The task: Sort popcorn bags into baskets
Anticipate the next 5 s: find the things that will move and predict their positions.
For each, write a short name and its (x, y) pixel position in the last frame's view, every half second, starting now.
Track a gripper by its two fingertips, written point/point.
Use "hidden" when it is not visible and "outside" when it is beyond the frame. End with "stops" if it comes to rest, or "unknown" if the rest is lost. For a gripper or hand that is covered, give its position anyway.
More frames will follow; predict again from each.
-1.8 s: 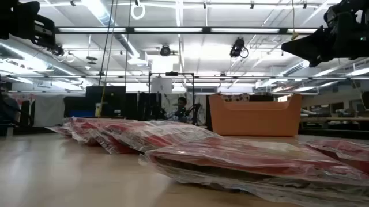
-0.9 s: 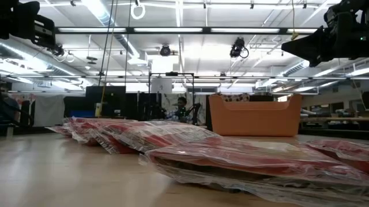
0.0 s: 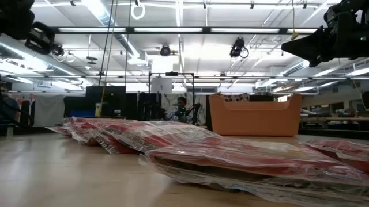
red popcorn bag: (161, 137) (161, 137) (161, 137) (161, 137) (161, 137) (161, 137) (161, 137) (161, 137) (162, 137) (163, 137) (157, 130)
robot's left gripper: (32, 1)/outside (32, 8)/outside (64, 36)/(53, 24) (92, 67)/(86, 58) (114, 85)/(112, 77) (117, 117)/(118, 111) (135, 105)/(130, 102) (118, 103)/(90, 113) (109, 106)/(83, 120) (115, 131)/(93, 150) (100, 133)/(98, 135)
robot's right gripper: (282, 46)/(282, 48) (282, 46)/(282, 48) (282, 46)/(282, 48) (282, 46)/(282, 48) (283, 38)/(283, 39) (286, 20)/(285, 22) (275, 31)/(274, 33) (259, 27)/(258, 29) (242, 29)/(242, 31) stops

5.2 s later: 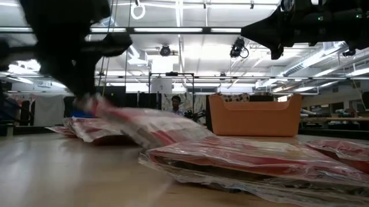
red popcorn bag: (151, 125) (180, 67) (207, 77) (233, 86) (254, 93) hidden hidden hidden hidden hidden hidden
red popcorn bag: (120, 132) (128, 133) stops
orange plastic basket: (255, 116) (255, 116) (255, 116) (255, 116) (255, 116) (255, 116) (255, 116) (247, 116) (238, 116) stops
robot's left gripper: (96, 106)/(94, 107) (173, 42)/(173, 42) (212, 48)/(212, 47) (239, 60)/(239, 60) (237, 93)/(237, 92) (234, 89)/(239, 87) (219, 90)/(223, 91) (208, 100)/(210, 102) (202, 100)/(203, 103) (213, 77)/(214, 78) (171, 85)/(169, 81)
robot's right gripper: (242, 30)/(242, 32) (242, 31)/(242, 33) (258, 32)/(259, 33) (260, 34)/(261, 34) (261, 34)/(262, 34) (261, 34)/(262, 33) (261, 33)/(262, 32) (258, 34)/(259, 34) (257, 34)/(259, 34) (263, 40)/(265, 39) (260, 37)/(261, 36)

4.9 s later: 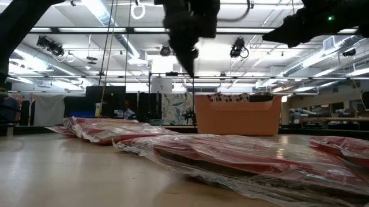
red popcorn bag: (105, 125) (105, 125) (105, 125) (105, 125) (115, 126) (126, 120) (161, 94) (205, 72) (231, 67) (231, 78) hidden
red popcorn bag: (128, 133) (128, 133) (128, 133) (128, 133) (141, 134) (150, 135) stops
robot's left gripper: (191, 79)/(189, 75) (118, 107)/(113, 104) (106, 113)/(107, 112) (101, 123)/(105, 120) (109, 130)/(111, 128) (124, 114)/(125, 114) (155, 81)/(155, 81) (202, 54)/(202, 54) (222, 64)/(223, 64) (216, 89)/(216, 89) (214, 88)/(216, 90)
robot's right gripper: (262, 37)/(264, 36) (257, 39)/(258, 38) (253, 38)/(254, 38) (253, 38)/(254, 38) (253, 39)/(254, 38) (252, 40)/(253, 40) (252, 40)/(253, 40) (252, 40)/(253, 40) (253, 41)/(254, 41) (254, 43)/(255, 43) (254, 44)/(255, 44)

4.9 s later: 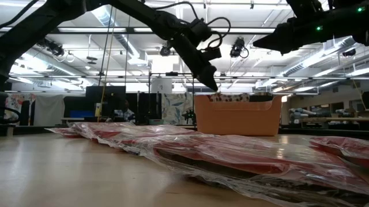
red popcorn bag: (152, 135) (152, 135) (152, 135) (152, 135) (153, 135) (153, 135) (157, 136) (165, 135) (189, 101) (215, 67) (227, 78)
robot's left gripper: (217, 89)/(218, 90) (209, 80)/(207, 79) (157, 102)/(154, 97) (123, 126)/(121, 122) (131, 120)/(130, 116) (134, 130)/(137, 122) (134, 140)/(137, 133) (146, 136)/(148, 133) (177, 90)/(177, 90) (212, 54)/(212, 54) (218, 71)/(218, 71)

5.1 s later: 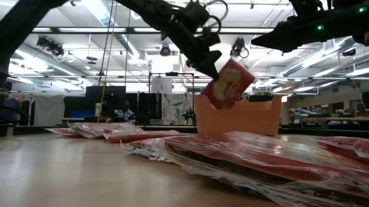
red popcorn bag: (227, 86) (238, 105) hidden hidden hidden hidden hidden hidden hidden hidden hidden
red popcorn bag: (104, 130) (104, 130) (104, 130) (104, 130) (104, 130) (104, 130) (104, 130) (104, 130) (104, 130) (108, 128) (118, 123)
robot's left gripper: (219, 78)/(219, 78) (226, 88)/(227, 88) (210, 84)/(209, 83) (170, 100)/(168, 97) (156, 130)/(151, 131) (131, 107)/(127, 107) (110, 107)/(110, 104) (106, 120)/(109, 116) (103, 122)/(110, 117) (106, 129)/(112, 125) (108, 134)/(111, 131)

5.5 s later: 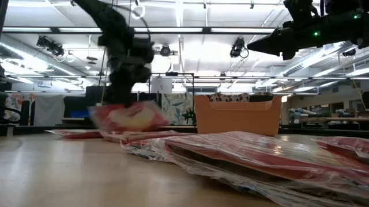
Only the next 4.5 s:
red popcorn bag: (129, 117) (185, 77) (213, 75) (220, 88) hidden hidden hidden hidden hidden hidden
robot's left gripper: (128, 109)/(128, 109) (179, 65)/(179, 65) (208, 70)/(208, 70) (215, 81)/(215, 81) (217, 77)/(220, 78) (172, 100)/(173, 96) (124, 125)/(125, 127) (116, 122)/(117, 127) (93, 136)/(93, 141) (91, 139)/(91, 140)
robot's right gripper: (248, 47)/(248, 46) (247, 46)/(248, 45) (247, 45)/(248, 44) (247, 45)/(248, 45) (249, 53)/(250, 52) (249, 53)/(250, 53) (249, 55)/(250, 54) (249, 53)/(249, 52) stops

